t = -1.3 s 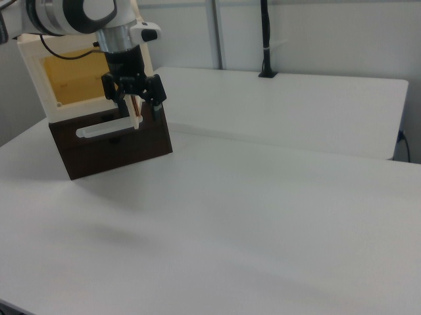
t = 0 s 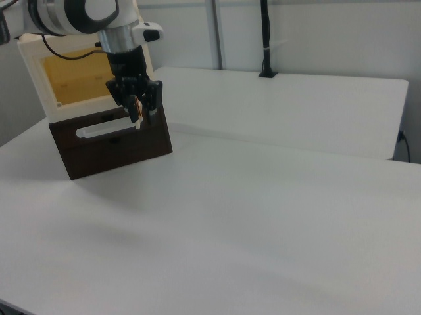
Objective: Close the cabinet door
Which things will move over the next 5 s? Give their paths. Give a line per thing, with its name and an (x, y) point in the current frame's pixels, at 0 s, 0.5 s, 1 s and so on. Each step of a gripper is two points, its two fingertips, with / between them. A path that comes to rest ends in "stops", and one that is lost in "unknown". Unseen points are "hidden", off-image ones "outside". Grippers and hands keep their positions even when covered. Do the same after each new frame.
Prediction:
cream cabinet door with orange handle: (134, 84) (134, 84) (126, 83) (113, 81) (100, 79) (95, 78) stops
gripper: (154, 123)/(136, 121) (152, 120)/(152, 120) (158, 95)/(158, 95) (140, 80)/(140, 80) (95, 62)/(94, 62) (97, 67)/(97, 67) (85, 72)/(84, 71) (90, 70)/(89, 70) (90, 69)/(90, 69) (123, 105)/(123, 105) (146, 121)/(146, 121)

